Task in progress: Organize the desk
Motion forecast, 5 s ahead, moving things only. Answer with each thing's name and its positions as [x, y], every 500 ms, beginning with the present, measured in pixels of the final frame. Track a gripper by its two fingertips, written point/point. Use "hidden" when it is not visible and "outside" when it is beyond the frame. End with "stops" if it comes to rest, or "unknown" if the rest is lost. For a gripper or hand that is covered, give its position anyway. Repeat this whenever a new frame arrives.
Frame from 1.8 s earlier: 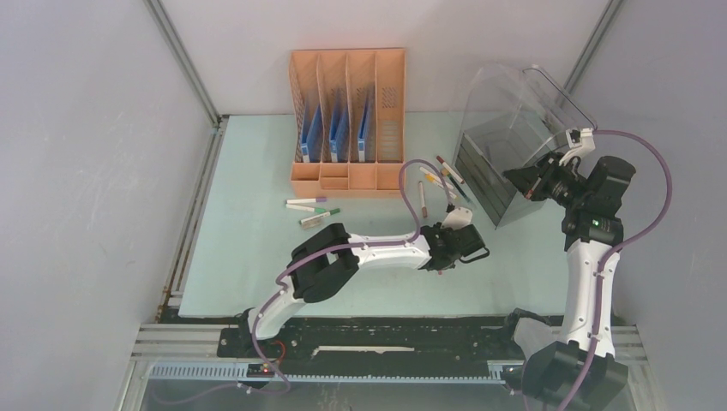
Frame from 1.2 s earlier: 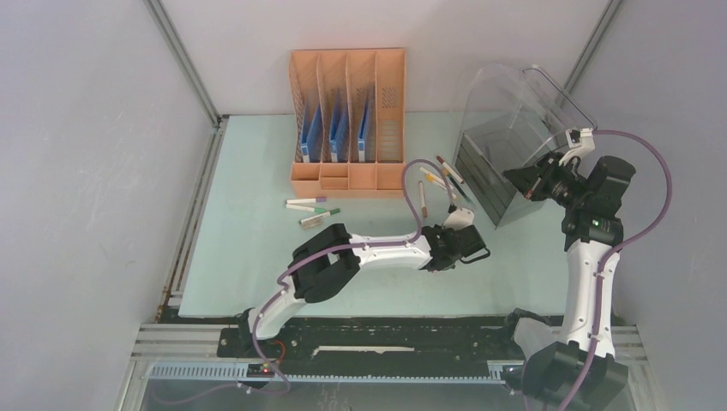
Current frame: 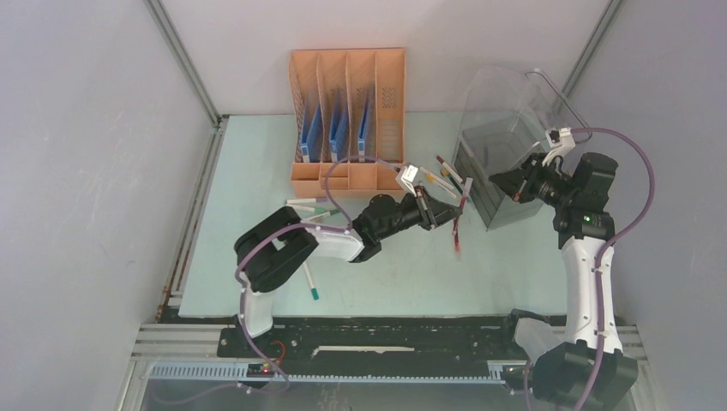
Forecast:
red pen with clear cap: [461, 205] [484, 191] [489, 172] [496, 164] [502, 166] stops
robot's left gripper: [461, 211]/[461, 211] [482, 196]/[482, 196] [491, 174]/[491, 174] [490, 164]/[491, 162] [488, 163]/[491, 159] [470, 174]/[475, 170] [439, 195]/[448, 194] [406, 204]/[436, 212] [406, 211]/[437, 220] [429, 218]/[456, 224] [429, 228]/[456, 235]

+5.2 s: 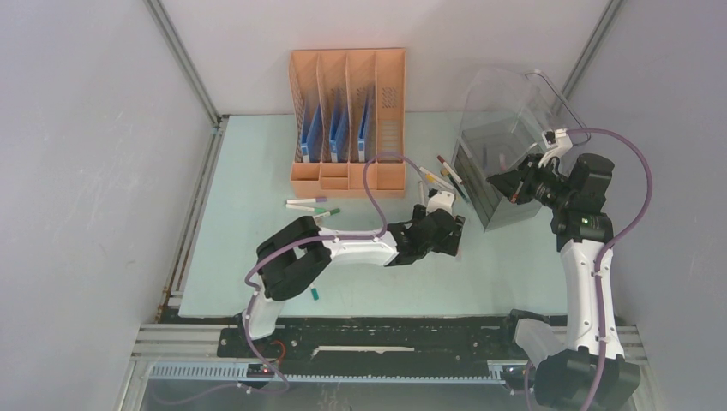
dark red and orange pen: [456, 234] [456, 234] [458, 237] [458, 237] [458, 236] [456, 236] [454, 236] [440, 237] [431, 235] [439, 220] [459, 198]
robot's left gripper: [431, 231]/[457, 240] [432, 234]/[458, 243] [436, 228]/[462, 236] [442, 227]/[464, 234] [443, 231]/[464, 239] [447, 235]/[462, 241] [451, 237]/[455, 239] [445, 238]/[445, 238] [431, 238]/[431, 238] [437, 227]/[437, 227] [461, 195]/[461, 195]

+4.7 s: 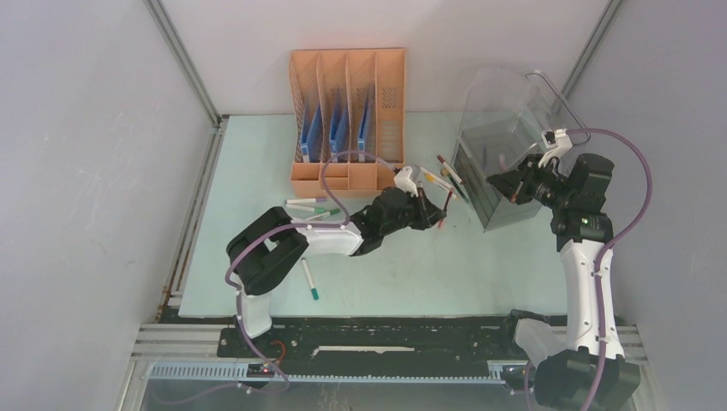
dark red and orange pen: [444, 211] [473, 185] [490, 161] [486, 157] stops
robot's left gripper: [445, 213]/[445, 213] [474, 185]/[474, 185] [490, 164]/[490, 164] [491, 160]/[494, 157] [481, 165]/[488, 159] [440, 186]/[453, 186] [411, 162]/[431, 169] [414, 162]/[439, 170] [442, 188]/[456, 187] [452, 192]/[465, 188] [463, 196]/[472, 192]

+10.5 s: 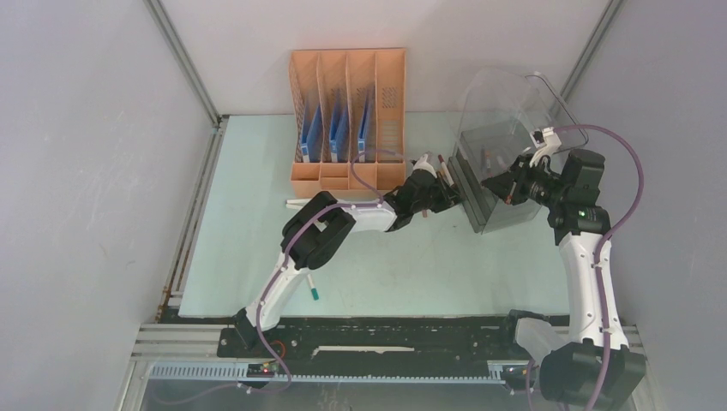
robot's left gripper: [464, 199]/[464, 199] [474, 191]/[474, 191] [474, 187]/[477, 186] [466, 180]/[470, 179] [460, 192]/[467, 190] [461, 204]/[468, 202] [463, 201]/[471, 199] [465, 201]/[473, 199] [458, 206]/[467, 204] [456, 209]/[465, 208] [451, 203]/[464, 204]

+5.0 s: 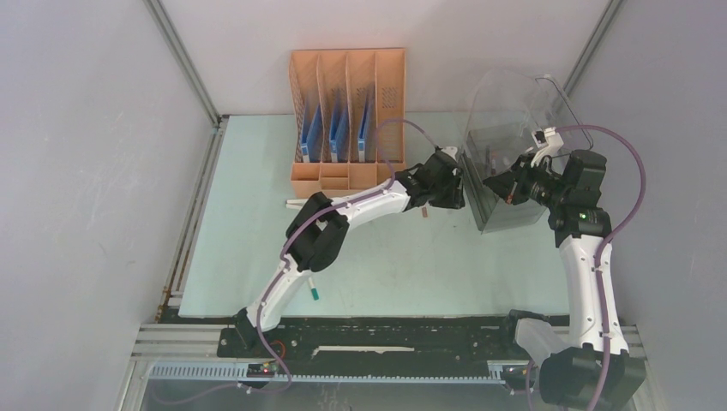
blue pen: hidden [452, 195] hidden [451, 203] hidden [435, 240] [429, 241] [442, 216] [478, 179] [491, 164] [491, 161]
robot's left gripper: [451, 202]/[463, 203] [447, 204]/[459, 205] [451, 209]/[455, 209] [444, 225]/[447, 226] [419, 252]/[433, 256] [428, 239]/[439, 244] [430, 247]/[430, 247] [440, 218]/[440, 218] [481, 174]/[481, 174] [491, 164]/[491, 163] [489, 165]/[493, 160]

